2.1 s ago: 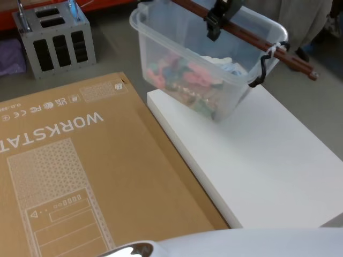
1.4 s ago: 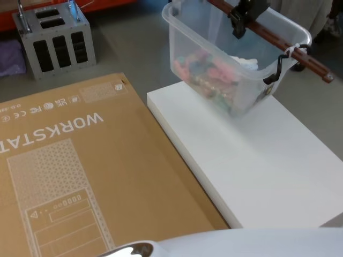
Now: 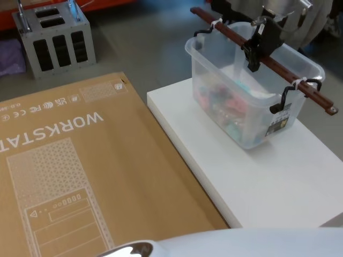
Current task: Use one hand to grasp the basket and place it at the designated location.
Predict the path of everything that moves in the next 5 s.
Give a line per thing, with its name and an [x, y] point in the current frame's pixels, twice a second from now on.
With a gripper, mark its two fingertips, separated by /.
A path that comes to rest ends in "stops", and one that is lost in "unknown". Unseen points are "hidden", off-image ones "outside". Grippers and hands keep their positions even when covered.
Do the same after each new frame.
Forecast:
clear plastic basket with brown handle: [252, 86] [249, 90] [247, 93] [247, 95] [247, 97] [248, 99] [248, 97] [248, 95] [248, 95] [248, 97] [248, 99]
black robot gripper: [252, 71]/[257, 69] [251, 79]/[256, 77] [249, 81]/[254, 79] [248, 83]/[252, 81] [250, 88]/[254, 86] [246, 91]/[257, 88] [239, 89]/[262, 80] [235, 86]/[265, 73] stops

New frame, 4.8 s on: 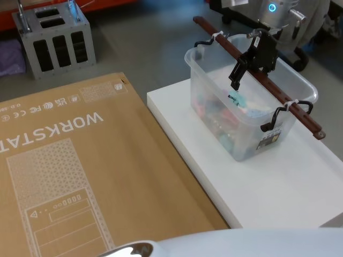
black robot gripper: [235, 89]/[265, 76] [235, 89]/[265, 76] [235, 89]/[265, 76] [235, 89]/[265, 76] [235, 89]/[265, 76] [235, 89]/[265, 76] [235, 84]/[265, 72] [236, 73]/[266, 62] [236, 61]/[266, 52] [236, 54]/[267, 46] [236, 54]/[267, 46]

